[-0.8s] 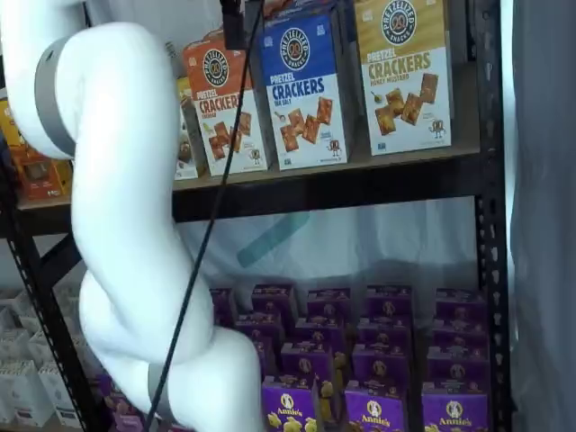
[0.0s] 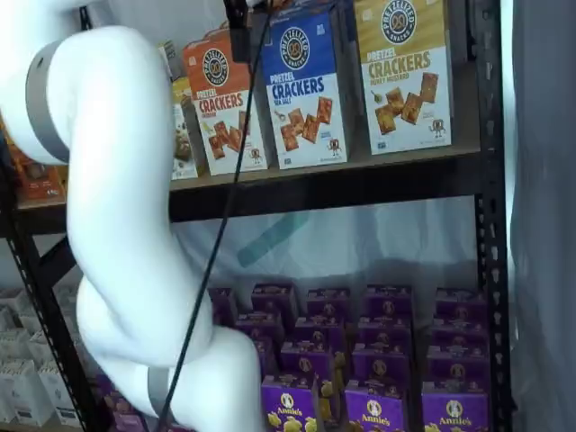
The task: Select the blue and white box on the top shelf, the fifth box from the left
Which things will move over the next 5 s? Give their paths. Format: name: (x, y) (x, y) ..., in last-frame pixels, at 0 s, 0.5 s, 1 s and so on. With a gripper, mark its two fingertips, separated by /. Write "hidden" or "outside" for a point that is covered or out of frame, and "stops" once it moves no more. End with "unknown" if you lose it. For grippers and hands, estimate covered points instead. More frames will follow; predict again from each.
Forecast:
robot gripper: (241, 62)/(248, 54) (249, 45)/(255, 38) (256, 28)/(262, 23) (267, 31)/(272, 25) (277, 33)/(280, 27) (282, 34)/(286, 29) (288, 36)/(291, 30) (290, 38)/(293, 33) (291, 41)/(294, 36) (292, 43)/(295, 38) (293, 45)/(296, 40)

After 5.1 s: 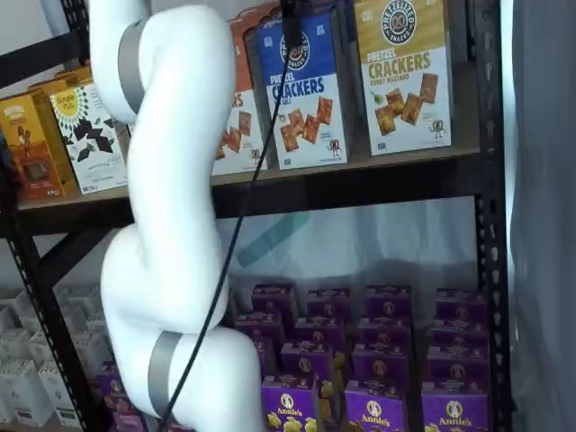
blue and white pretzel crackers box: (305, 91) (305, 91) (305, 91) (304, 91) (301, 91) (297, 90) (292, 90) (289, 108) (286, 130) (283, 154) (279, 187)
robot gripper: (293, 46)/(296, 41) (294, 53)/(297, 47) (294, 56)/(297, 51) (295, 58)/(298, 54) (292, 57)/(295, 54) (287, 56)/(291, 52) (283, 54)/(287, 51) (279, 72)/(283, 68) (275, 94)/(280, 89) (271, 120)/(277, 113) (268, 158)/(274, 149)

